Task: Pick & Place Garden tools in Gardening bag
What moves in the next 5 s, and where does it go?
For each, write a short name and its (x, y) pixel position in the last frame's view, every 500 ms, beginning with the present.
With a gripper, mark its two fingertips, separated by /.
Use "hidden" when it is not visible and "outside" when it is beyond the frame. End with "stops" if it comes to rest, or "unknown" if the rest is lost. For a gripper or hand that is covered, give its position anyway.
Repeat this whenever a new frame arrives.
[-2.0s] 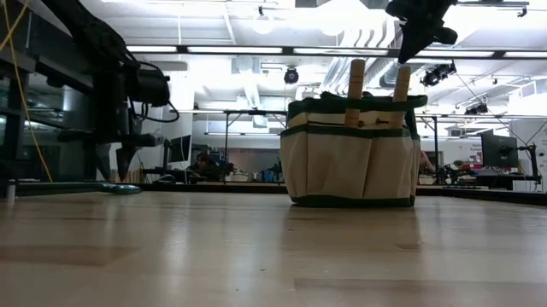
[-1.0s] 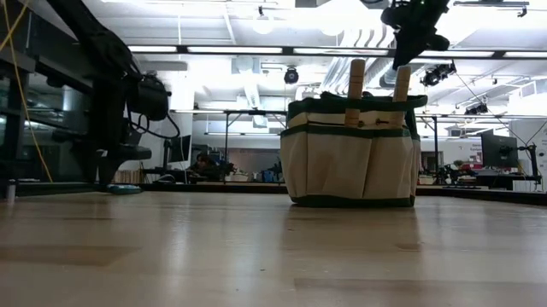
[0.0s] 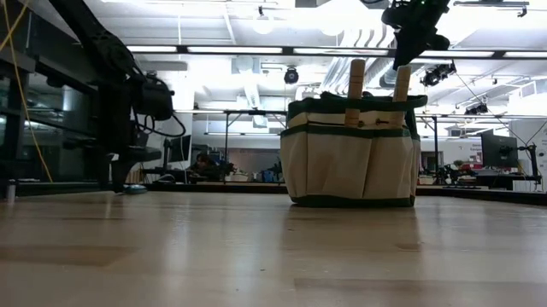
green-handled pruning shears: (124, 188) (125, 189) (133, 189) (174, 154) (229, 57) hidden hidden hidden (346, 0) (359, 26) hidden
robot's left gripper: (107, 188)/(118, 190) (115, 190)/(117, 190) (120, 194)/(122, 193) (165, 153)/(166, 153) (223, 65)/(224, 65) (226, 5)/(227, 5) outside outside outside (231, 4)/(231, 4) (220, 31)/(220, 31)
robot's right gripper: (395, 70)/(395, 71) (396, 71)/(396, 71) (395, 70)/(395, 70) (368, 53)/(368, 53) (331, 45)/(331, 45) outside outside outside outside (336, 41)/(345, 48) (361, 74)/(370, 78)

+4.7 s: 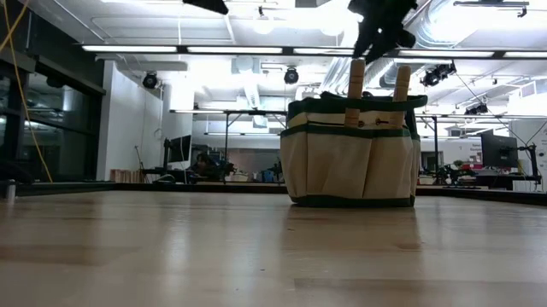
green-handled pruning shears: (366, 38) hidden hidden hidden hidden hidden hidden hidden hidden (402, 194) hidden
robot's left gripper: (227, 13)/(227, 13) (214, 52)/(214, 52) (215, 95)/(215, 95) (226, 131)/(226, 131) (219, 134)/(219, 134) stops
robot's right gripper: (354, 60)/(363, 65) (361, 85)/(368, 89) (370, 117)/(376, 121) (378, 131)/(388, 135) (375, 143)/(390, 147) (373, 181)/(389, 184) (374, 192)/(390, 196) (380, 199)/(397, 202) (389, 206)/(398, 207) (397, 206)/(397, 206) (385, 169)/(385, 169)

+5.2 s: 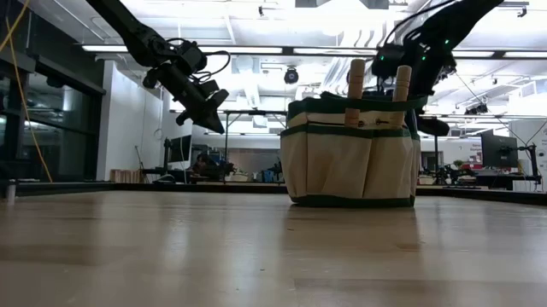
green-handled pruning shears: hidden hidden hidden (387, 126) (376, 98) (359, 70) (336, 50) (309, 35) (281, 19) stops
robot's left gripper: (224, 131)/(224, 131) (237, 120)/(237, 120) (240, 106)/(240, 106) (246, 78)/(246, 78) (266, 41)/(266, 41) (279, 20)/(280, 16) outside outside outside outside outside
robot's right gripper: (383, 152)/(384, 152) (382, 129)/(382, 129) (378, 112)/(378, 112) (374, 88)/(374, 88) (370, 50)/(370, 50) (365, 10)/(365, 10) outside outside outside stops

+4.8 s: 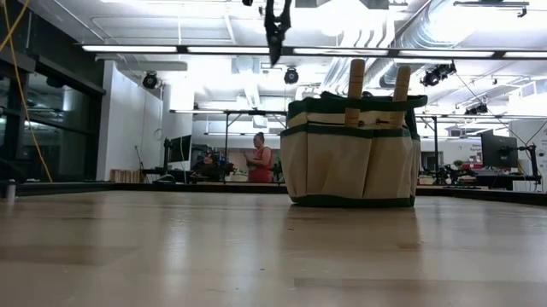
green-handled pruning shears: (277, 18) (282, 20) (283, 19) (285, 21) (286, 24) (285, 24) (286, 24) (278, 26) (251, 21) (228, 12) (232, 17)

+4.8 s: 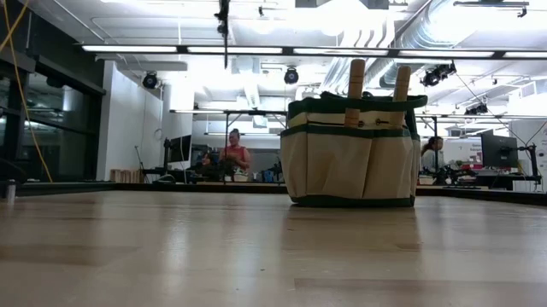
green-handled pruning shears: (225, 9) (243, 28) (264, 46) (281, 60) (285, 64) (289, 67) (291, 78) (293, 80) (296, 74) (296, 85) (293, 86)
robot's left gripper: outside outside outside outside outside outside outside (296, 1)/(296, 1) outside (301, 11)/(301, 11) (288, 4)/(288, 4)

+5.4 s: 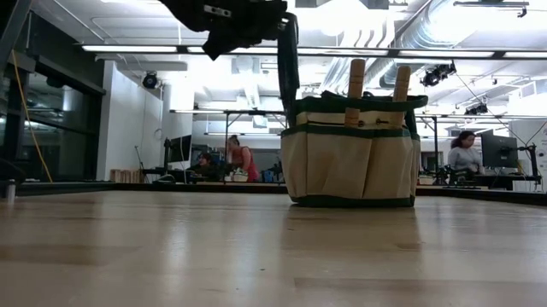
green-handled pruning shears: (289, 82) (289, 90) (292, 97) (294, 103) (290, 108) (286, 112) (288, 116) (290, 120) (291, 122) stops
robot's left gripper: (283, 4)/(283, 4) (281, 24)/(281, 24) (295, 39)/(295, 39) (302, 36)/(302, 36) (297, 51)/(297, 51) (285, 50)/(285, 50) (289, 63)/(289, 63) (294, 82)/(294, 82) (299, 73)/(299, 73) (297, 73)/(297, 73) (301, 71)/(298, 69)

